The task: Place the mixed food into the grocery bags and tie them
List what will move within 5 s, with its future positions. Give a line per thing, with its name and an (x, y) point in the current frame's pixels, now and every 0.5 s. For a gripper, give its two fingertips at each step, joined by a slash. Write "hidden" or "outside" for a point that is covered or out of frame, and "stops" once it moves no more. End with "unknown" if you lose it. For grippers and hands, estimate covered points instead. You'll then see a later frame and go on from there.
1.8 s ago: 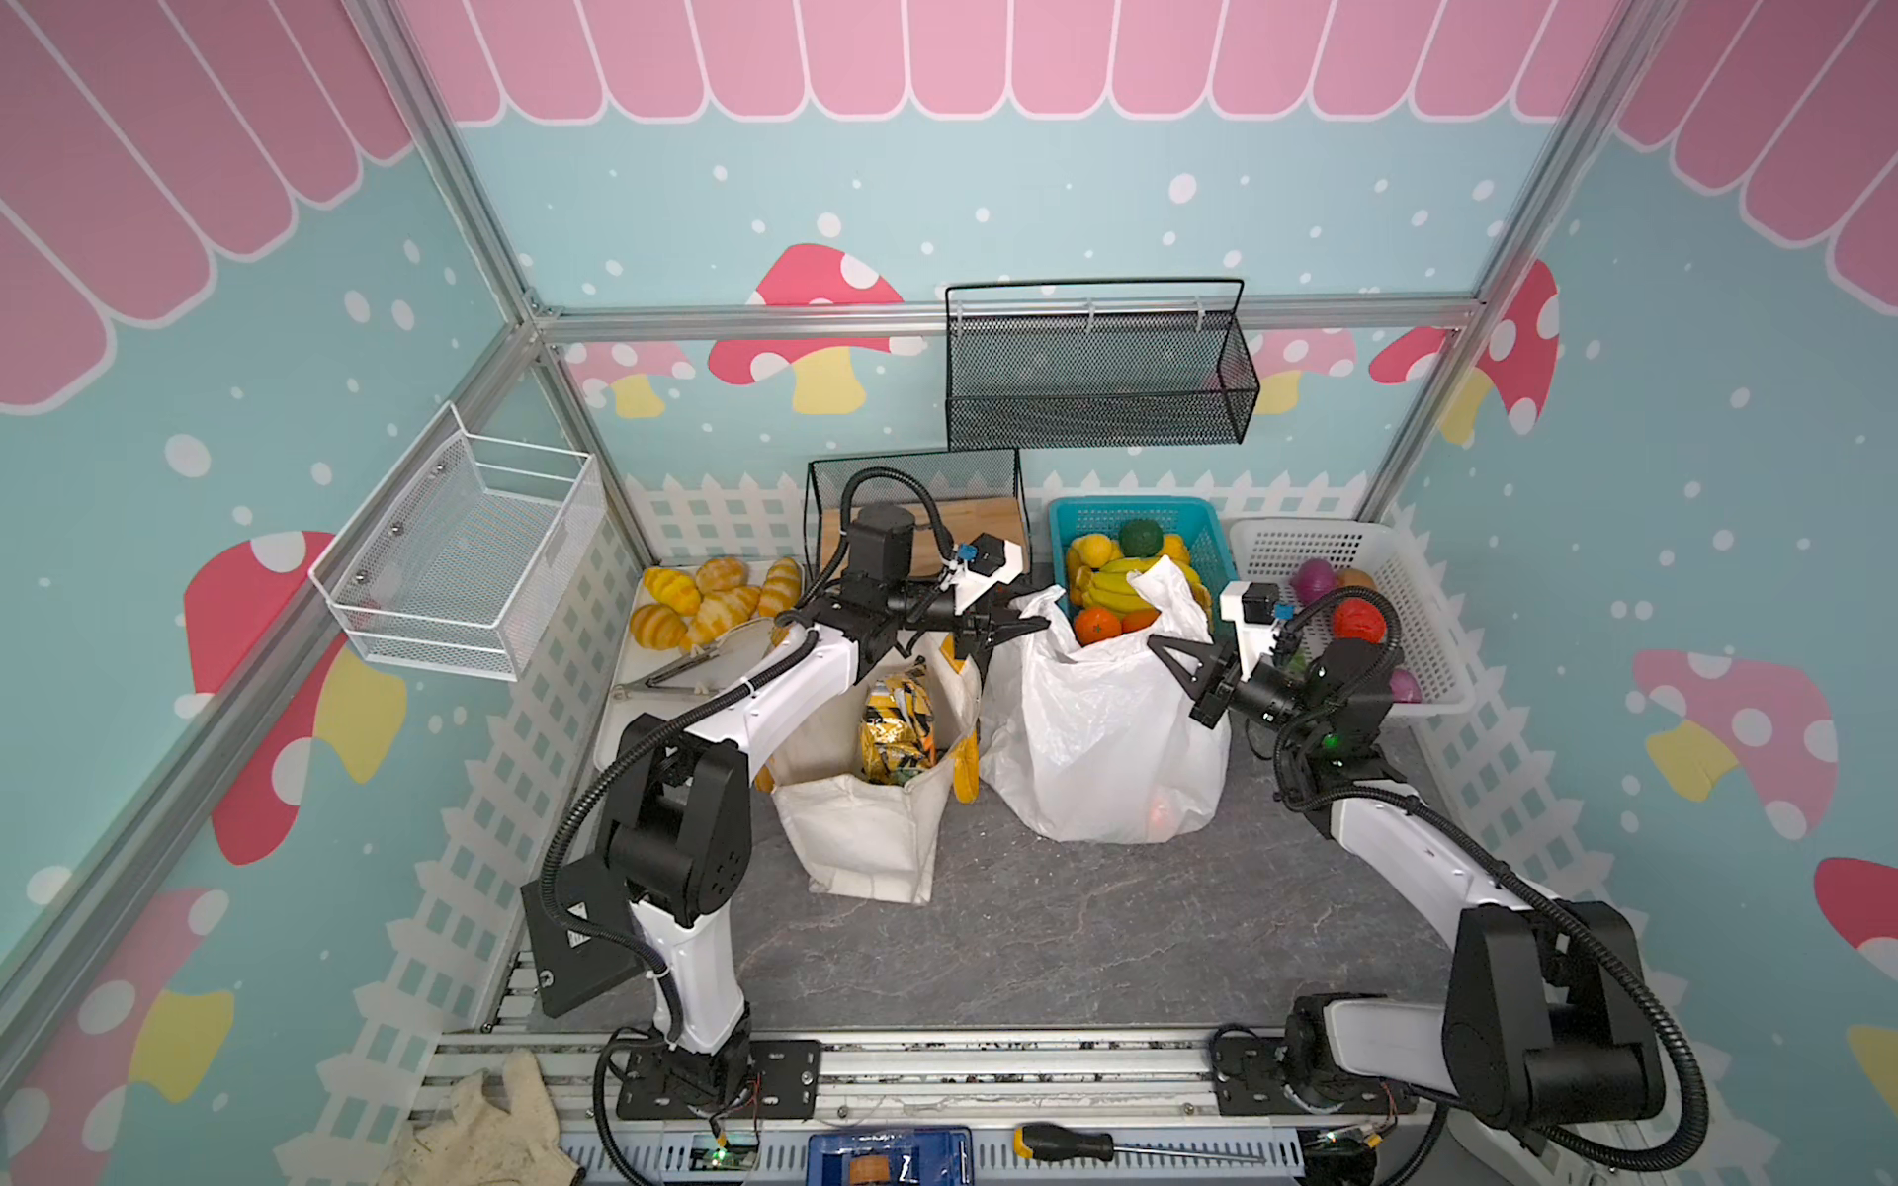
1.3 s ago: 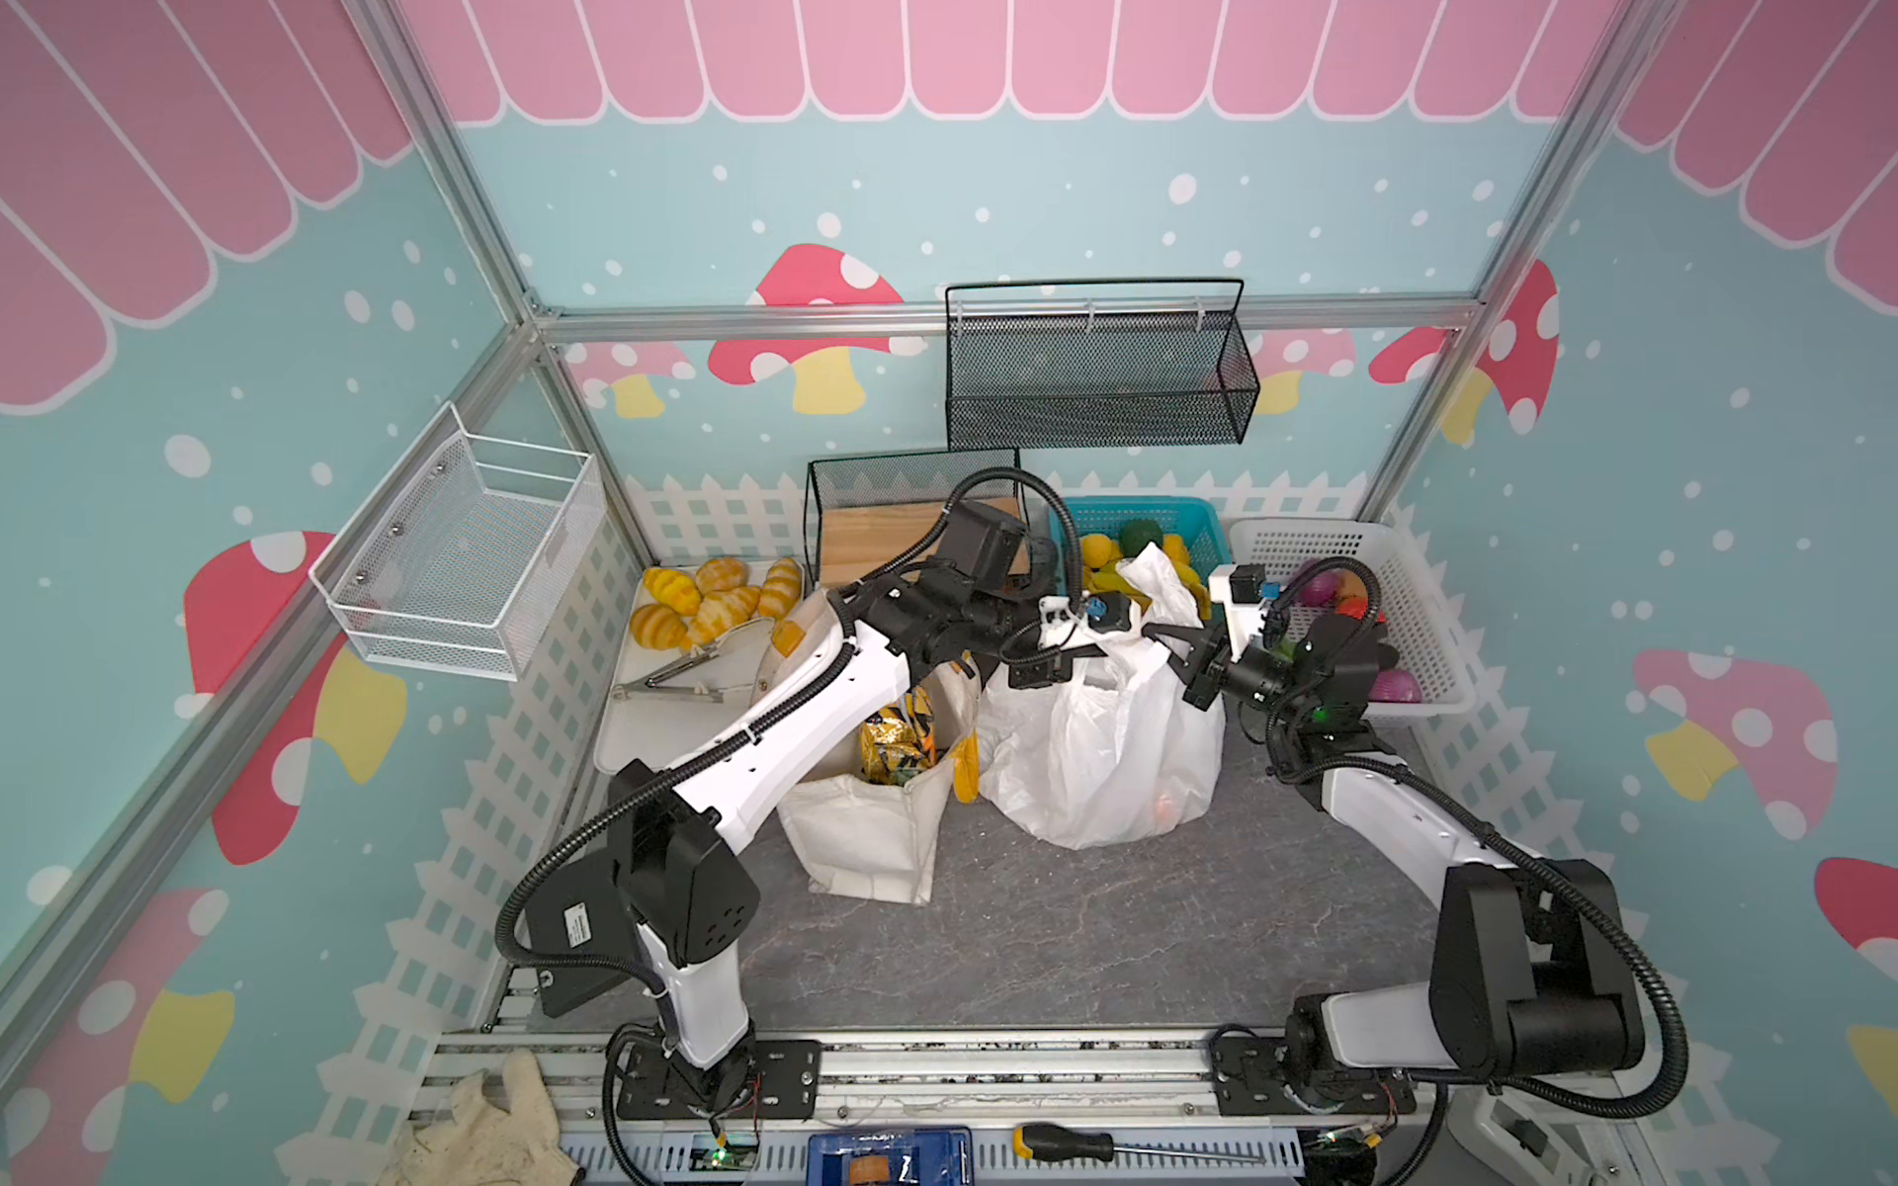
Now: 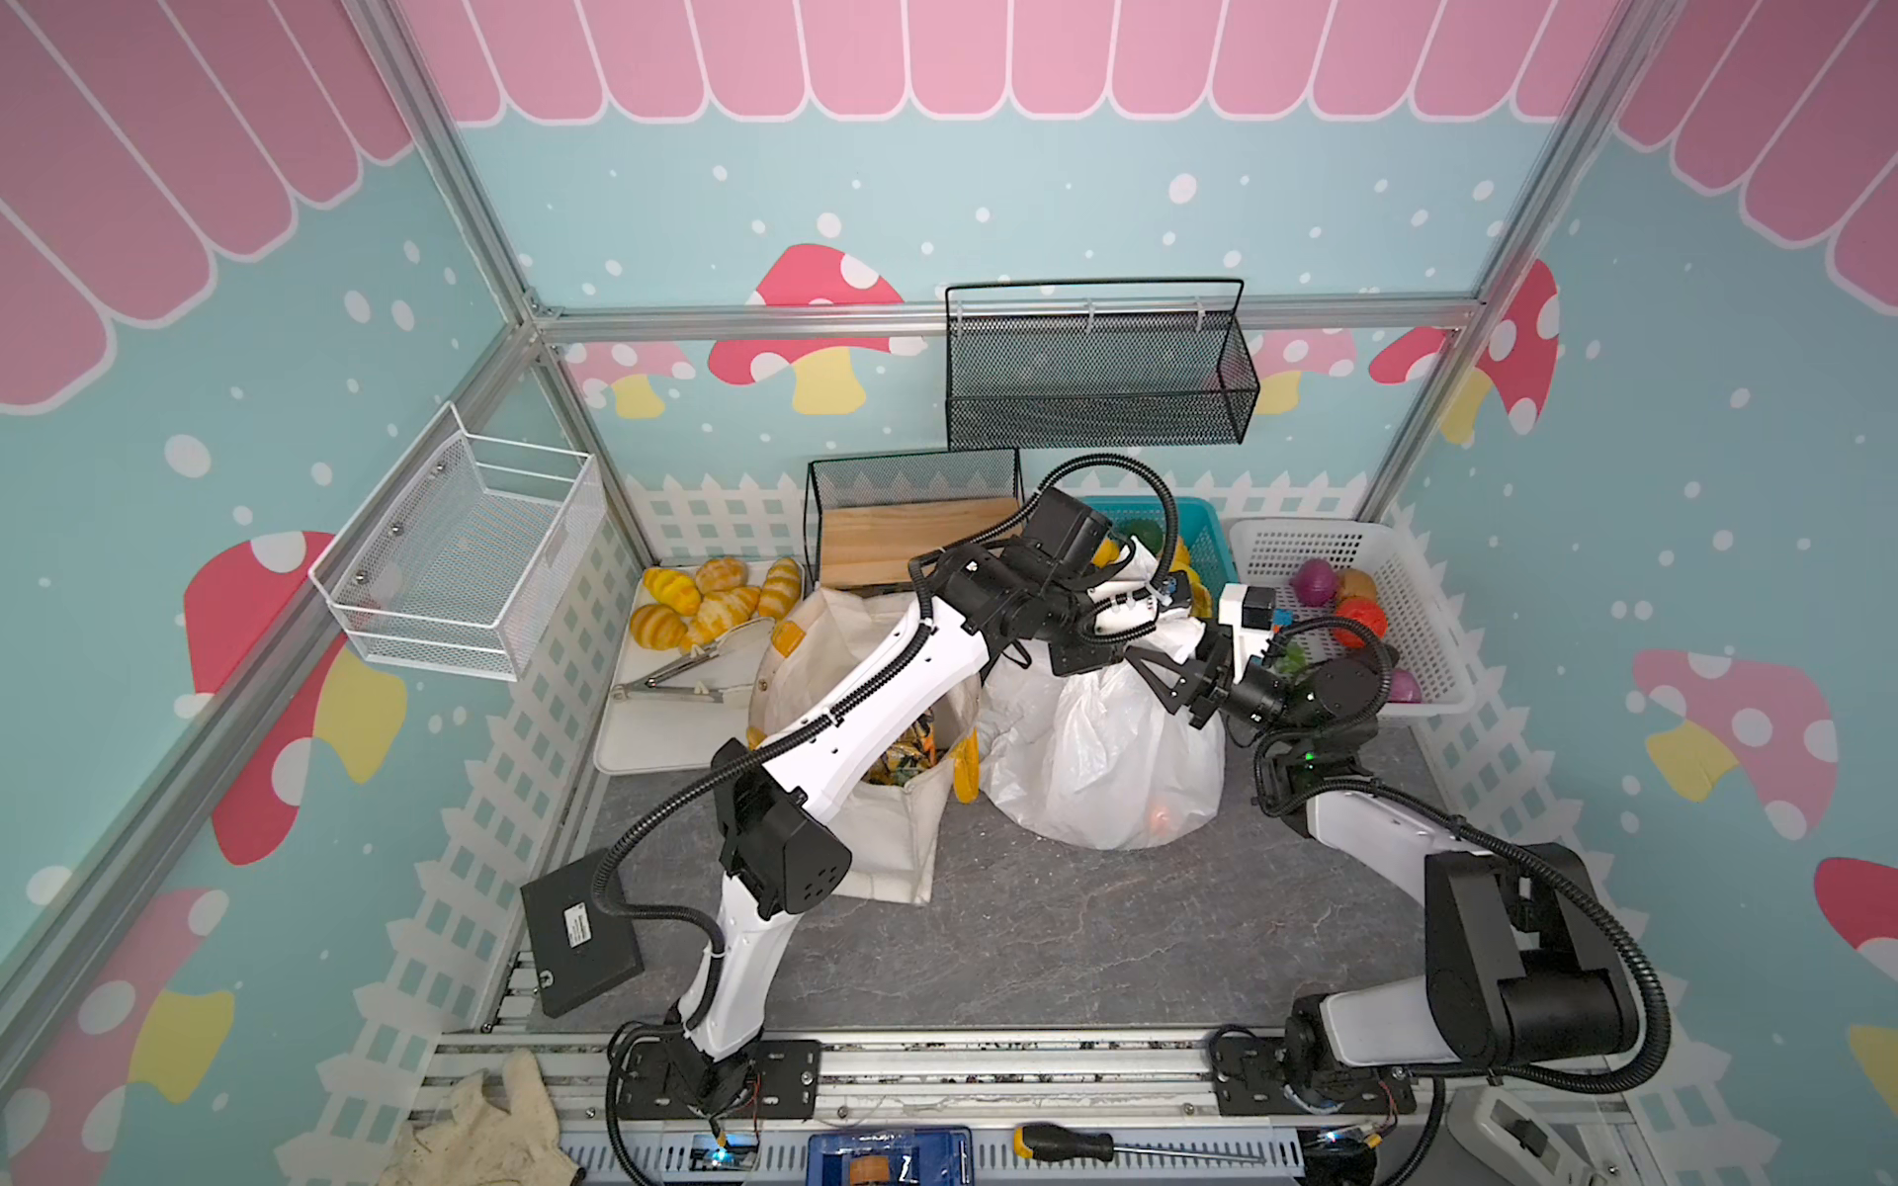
robot's left gripper: (1121, 635)/(1121, 637) (1121, 634)/(1122, 635) (1122, 633)/(1122, 635) (1124, 635)/(1124, 637) (1096, 604)/(1106, 661) (1119, 619)/(1120, 634) (1108, 650)/(1108, 651) (1121, 658)/(1121, 660) (1124, 668)/(1125, 672) (1131, 670)/(1133, 677) (1100, 657)/(1109, 706)
robot's right gripper: (1129, 648)/(1142, 621) (1128, 631)/(1142, 611) (1132, 624)/(1145, 609) (1135, 616)/(1141, 609) (1135, 639)/(1136, 638) (1124, 661)/(1124, 659) (1144, 635)/(1149, 629) (1151, 625)/(1157, 619) (1143, 633)/(1155, 623) stops

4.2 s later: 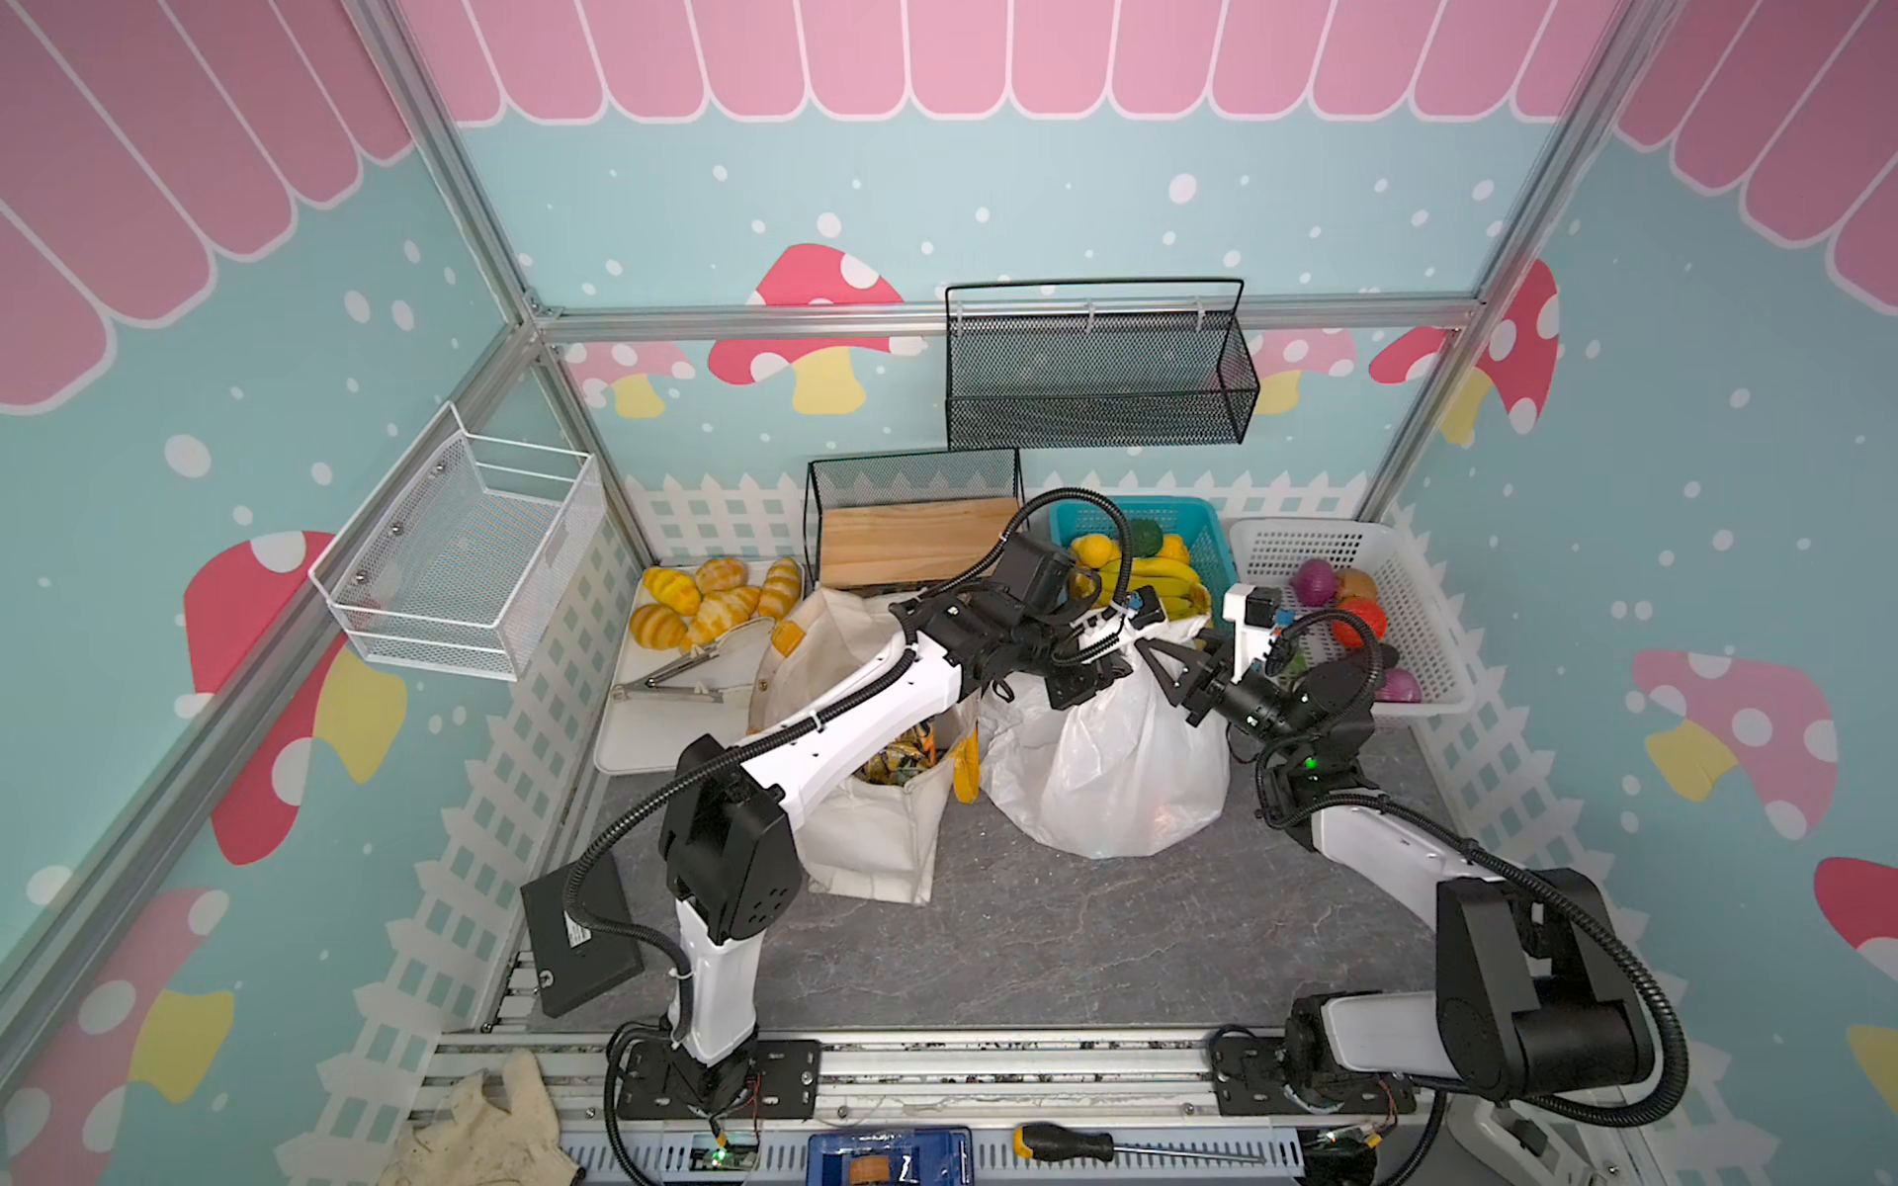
robot's left gripper: (1127, 667)/(1129, 672) (1132, 670)/(1137, 690) (1078, 605)/(1092, 662) (1137, 632)/(1145, 677) (1144, 647)/(1146, 654) (1142, 652)/(1143, 658) (1113, 651)/(1122, 693) (1097, 643)/(1102, 656) (1119, 663)/(1121, 668) (1138, 641)/(1148, 663) (1136, 633)/(1143, 646)

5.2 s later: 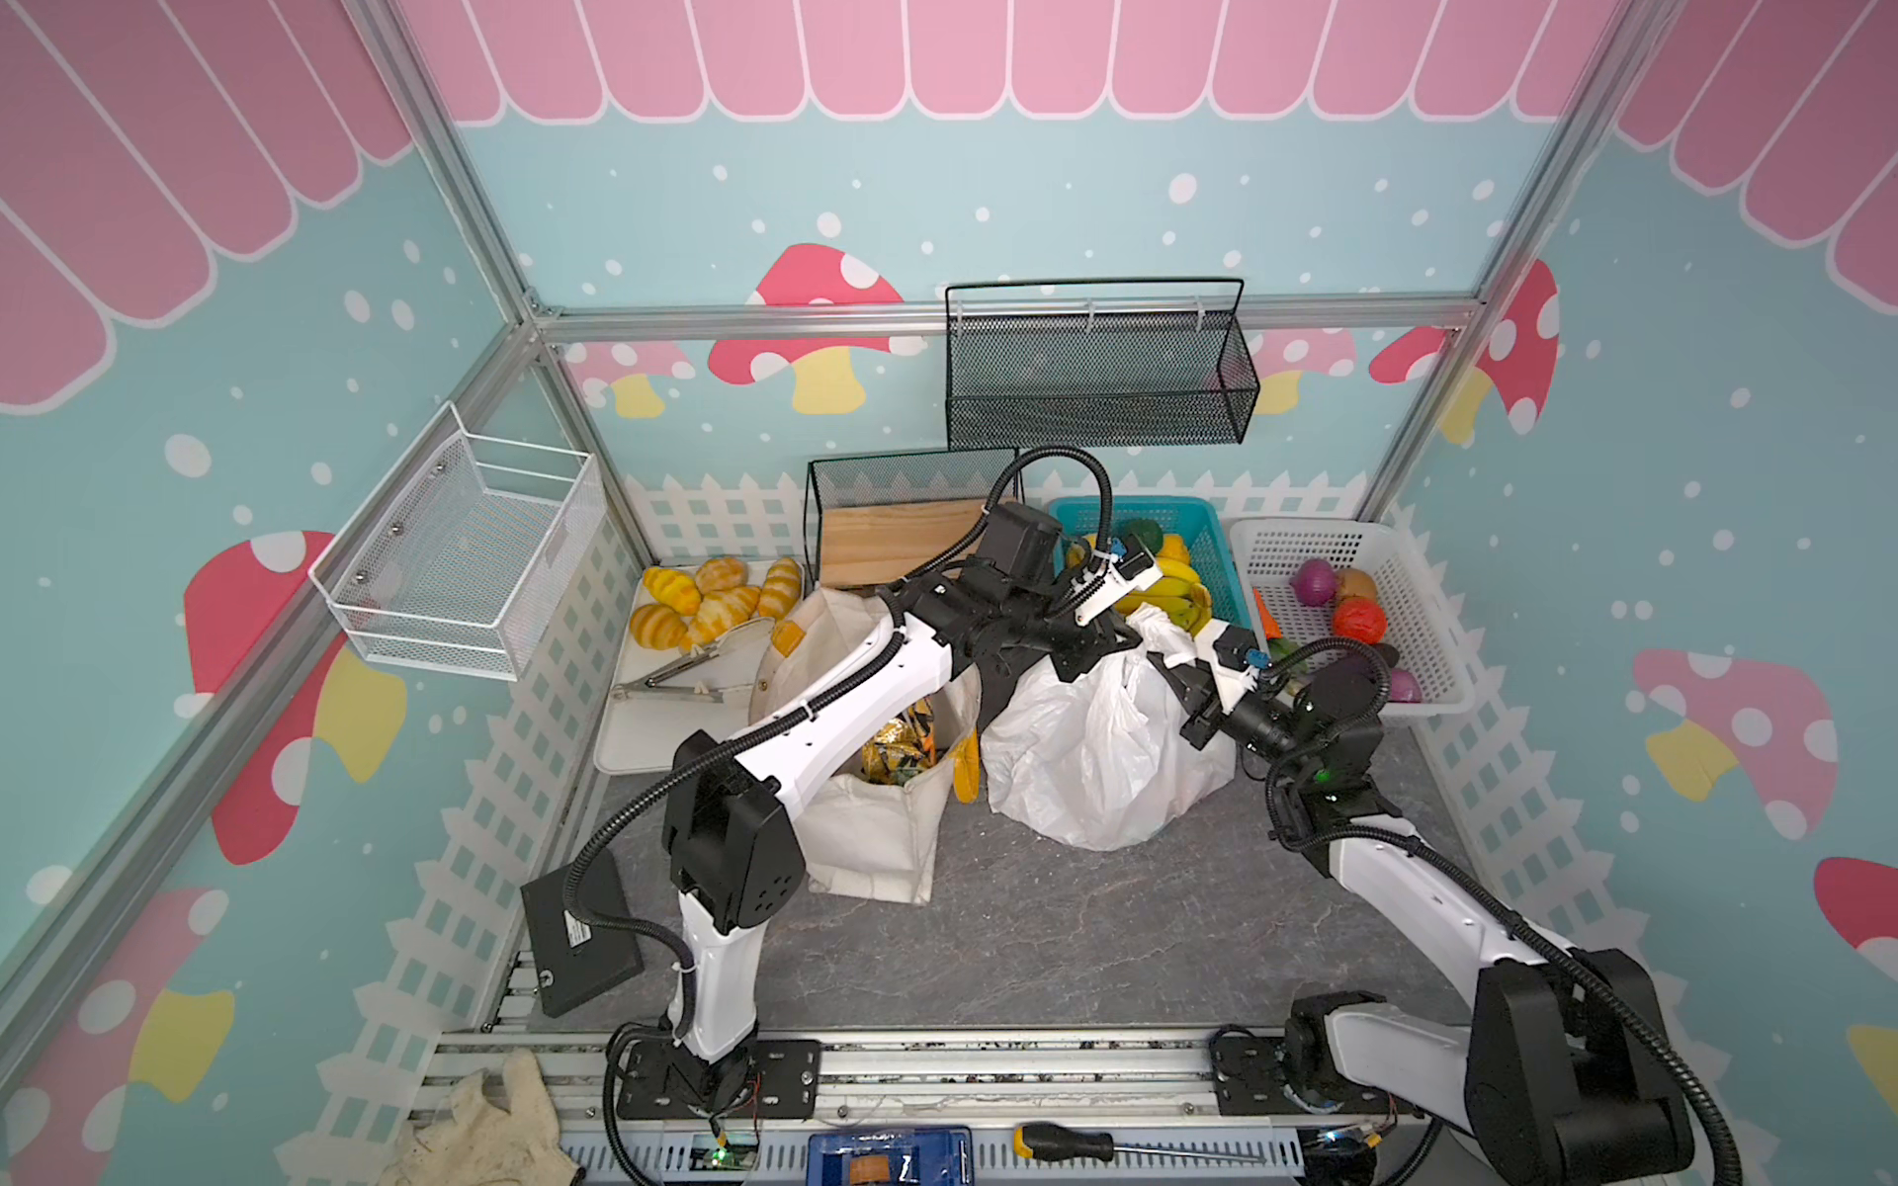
robot's left gripper: (1138, 640)/(1138, 642) (1127, 660)/(1128, 662) (1123, 662)/(1123, 664) (1120, 667)/(1120, 668) (1121, 666)/(1121, 668) (1106, 649)/(1110, 673) (1097, 656)/(1097, 658) (1102, 668)/(1103, 669) (1139, 689)/(1149, 698) (1083, 639)/(1111, 688) (1084, 637)/(1090, 660)

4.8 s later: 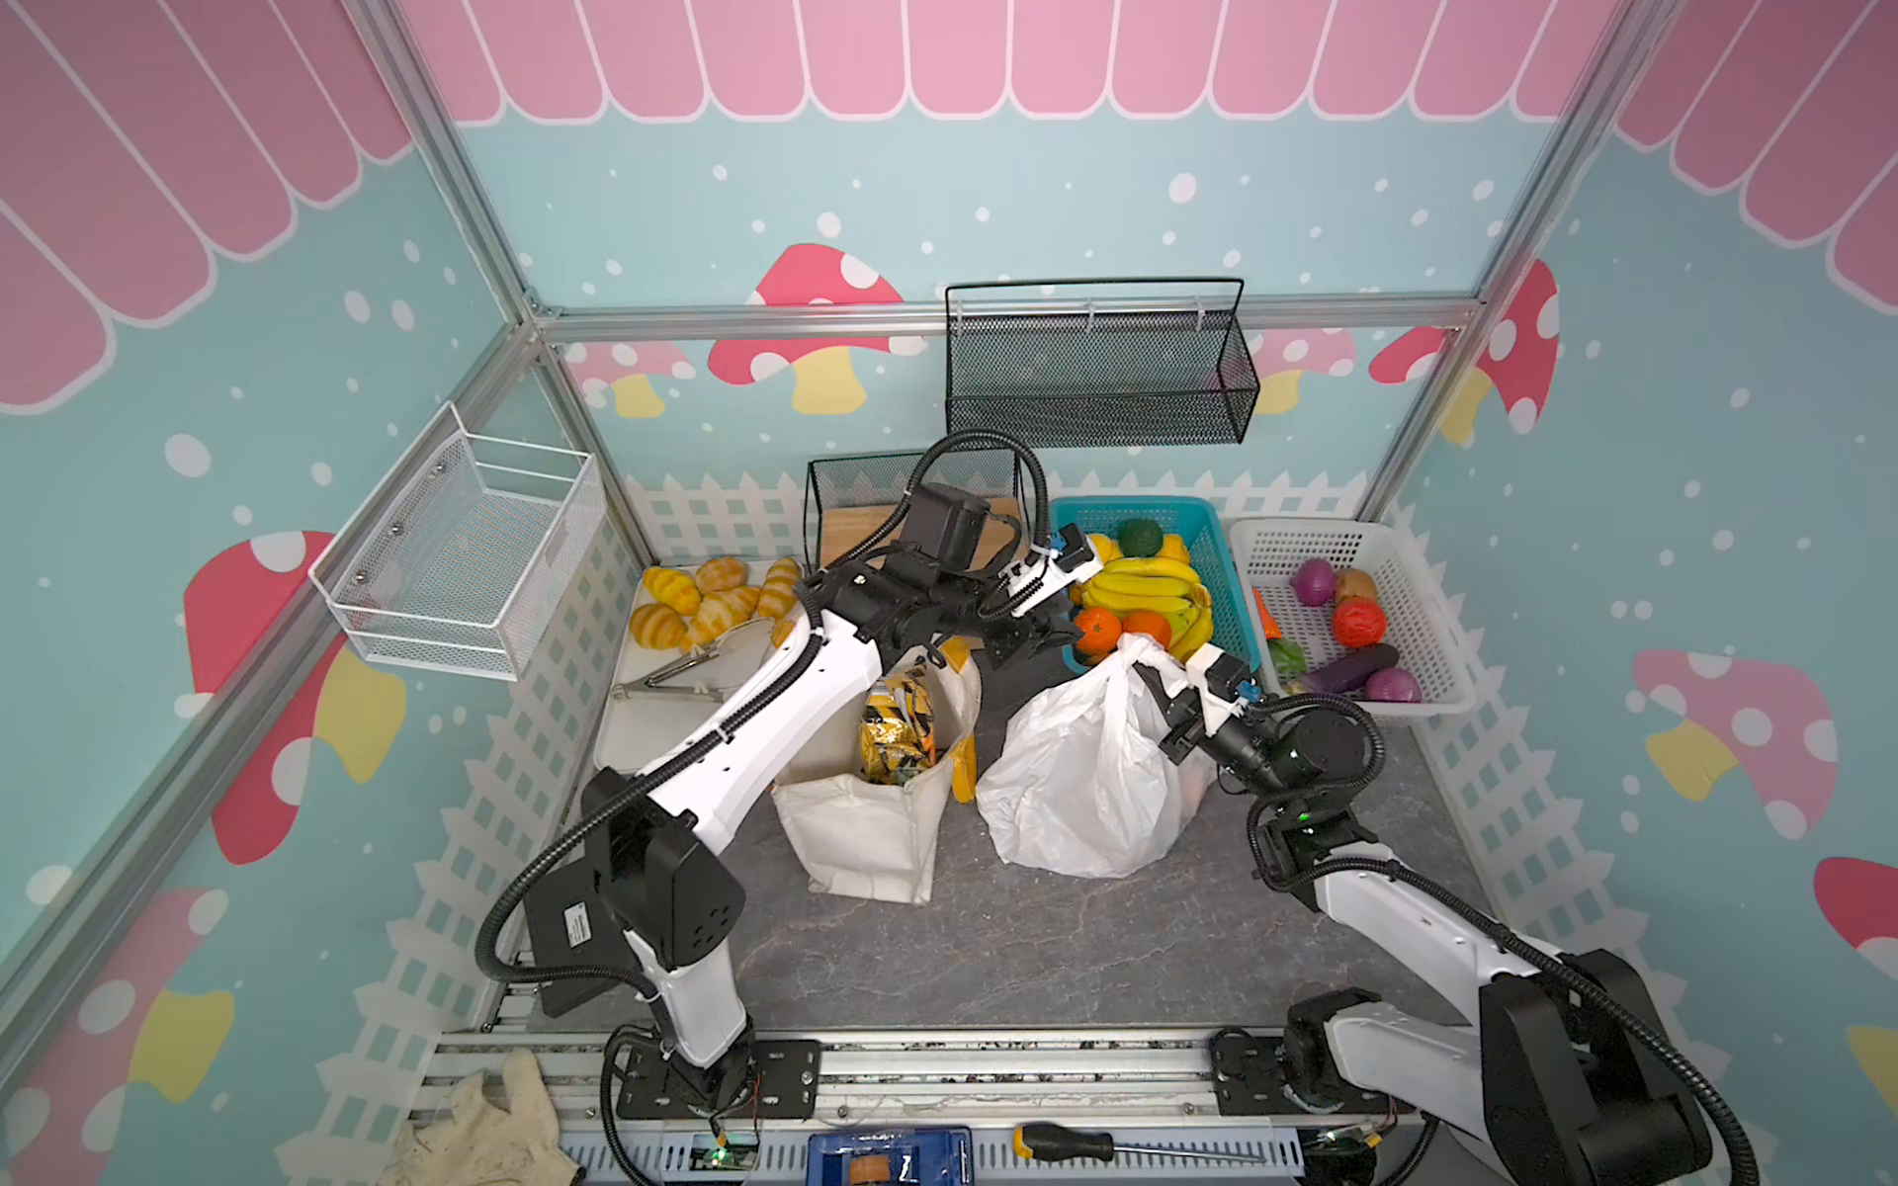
robot's left gripper: (1071, 611)/(1080, 637) (1107, 664)/(1111, 698) (1119, 654)/(1127, 691) (1126, 668)/(1126, 669) (1111, 657)/(1112, 658) (1108, 654)/(1108, 656) (1107, 656)/(1108, 658) (1107, 656)/(1107, 657) (1100, 650)/(1100, 651) (1098, 654)/(1098, 655) (1086, 683)/(1087, 684)
robot's right gripper: (1136, 660)/(1137, 658) (1137, 659)/(1138, 657) (1138, 656)/(1140, 654) (1144, 654)/(1146, 653) (1140, 663)/(1155, 649) (1150, 679)/(1179, 655) (1151, 677)/(1180, 651) (1156, 662)/(1176, 646) (1192, 652)/(1193, 652) (1215, 661)/(1217, 661) (1232, 658)/(1234, 658)

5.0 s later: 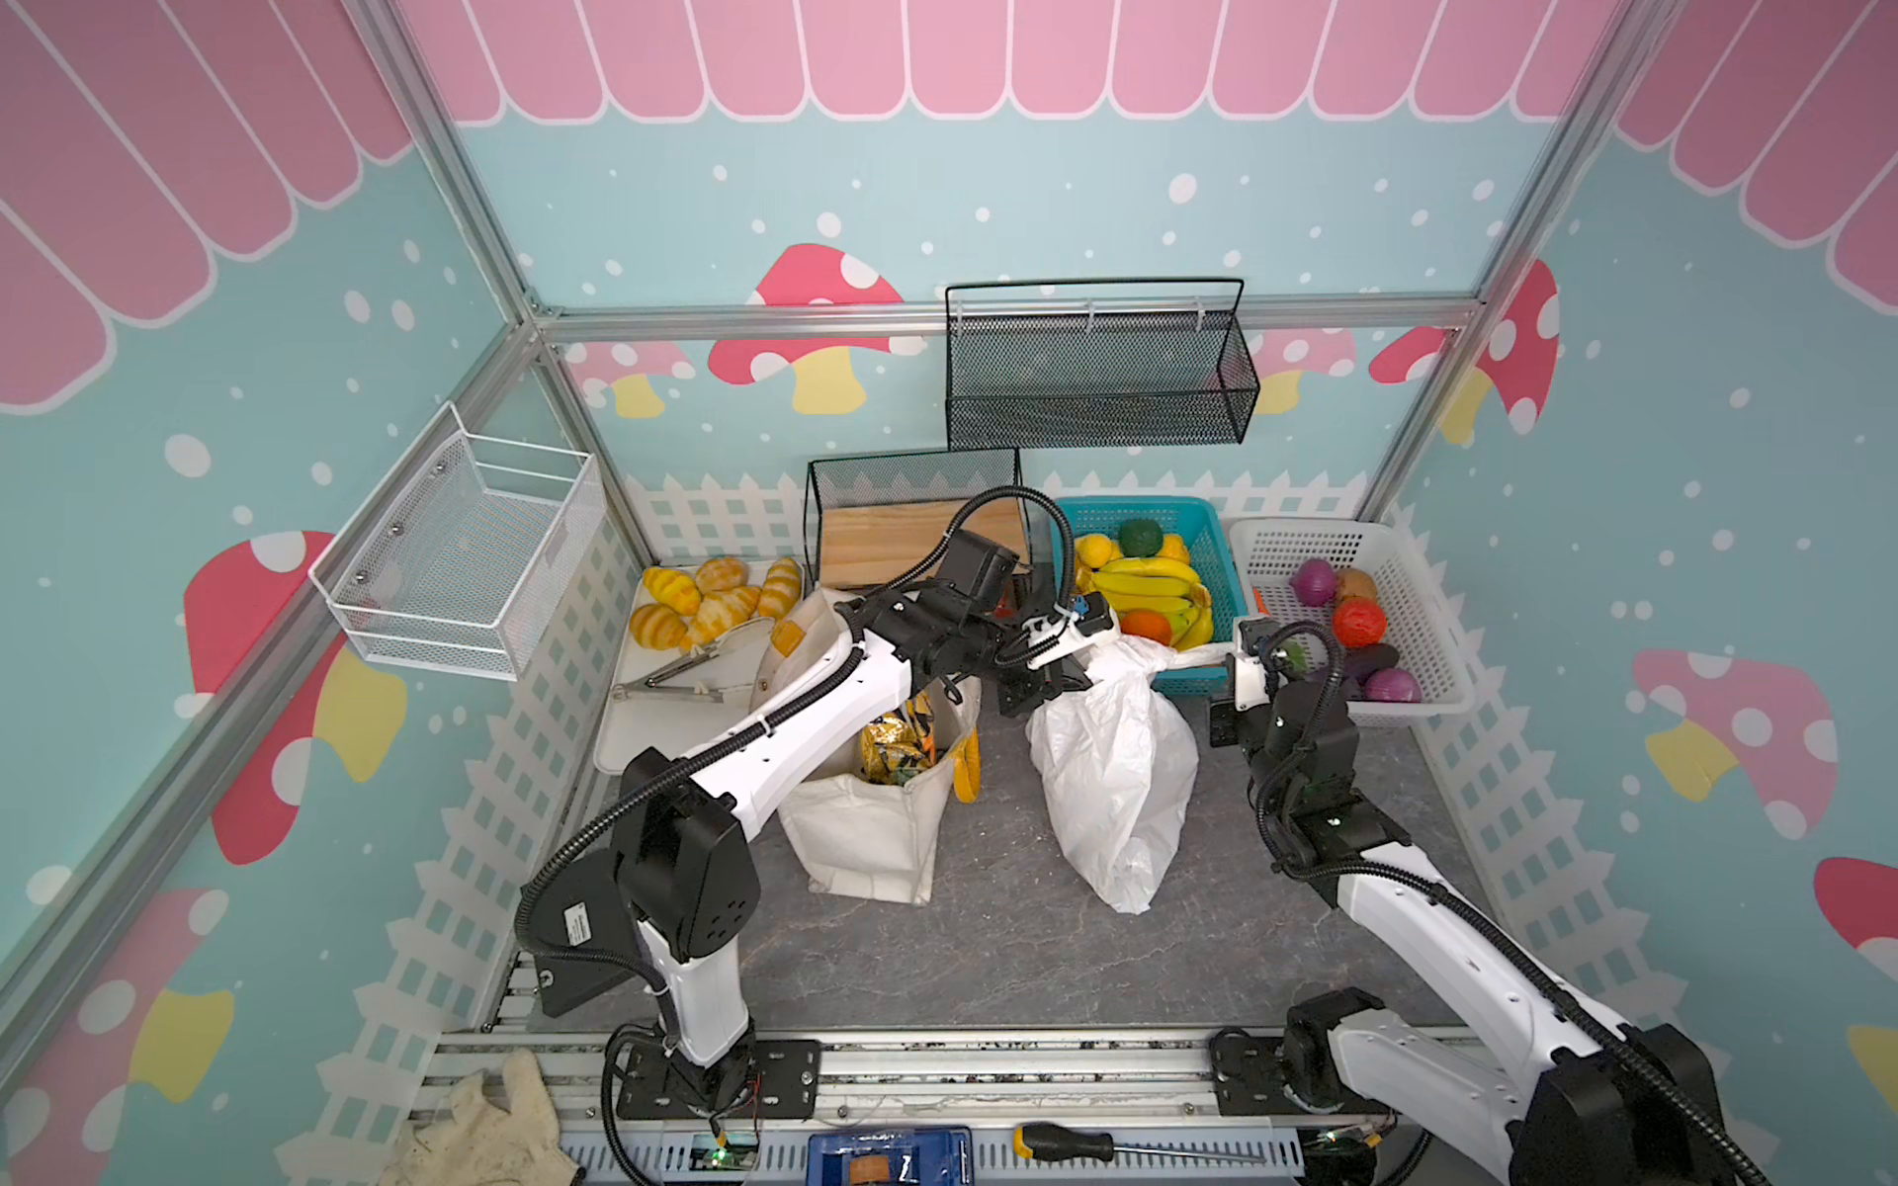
robot's right gripper: (1232, 658)/(1234, 658) (1245, 650)/(1246, 650) (1208, 656)/(1235, 650) (1142, 682)/(1183, 664) (1117, 677)/(1146, 672) (1117, 678)/(1118, 678) (1126, 678)/(1126, 678) (1127, 677)/(1127, 677) (1196, 676)/(1215, 677) (1186, 668)/(1206, 683) (1175, 657)/(1179, 665)

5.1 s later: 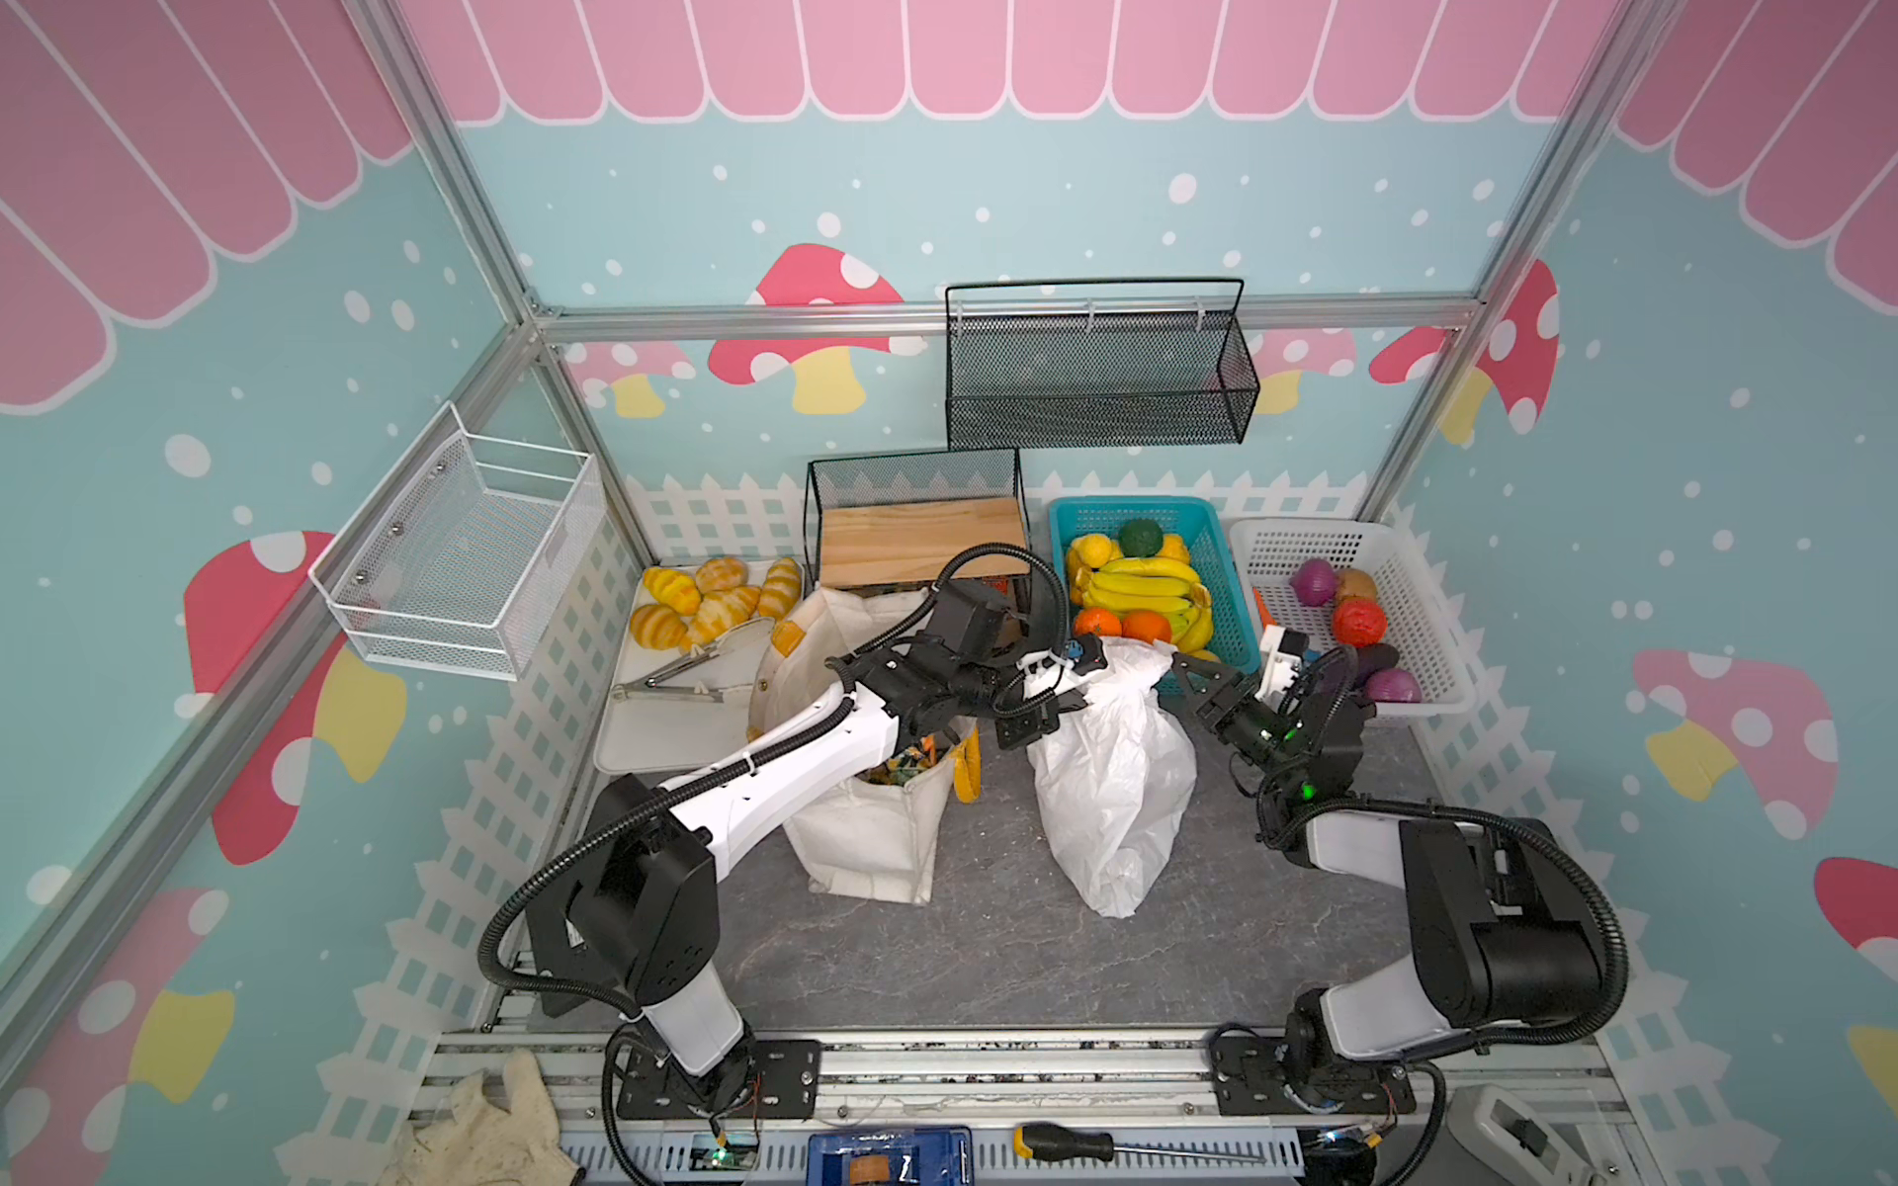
robot's left gripper: (1083, 704)/(1084, 705) (1073, 703)/(1073, 704) (1052, 688)/(1052, 689) (1054, 688)/(1054, 690) (1056, 693)/(1056, 694) (1055, 692)/(1055, 693) (1038, 673)/(1038, 675) (1020, 664)/(1027, 678) (1102, 667)/(1117, 716) (1117, 680)/(1120, 690) (1063, 698)/(1064, 699)
robot's right gripper: (1174, 656)/(1177, 664) (1201, 649)/(1202, 650) (1280, 659)/(1282, 660) (1167, 690)/(1215, 661) (1144, 692)/(1186, 644) (1157, 660)/(1162, 653) (1197, 656)/(1198, 655) (1264, 663)/(1266, 662) stops

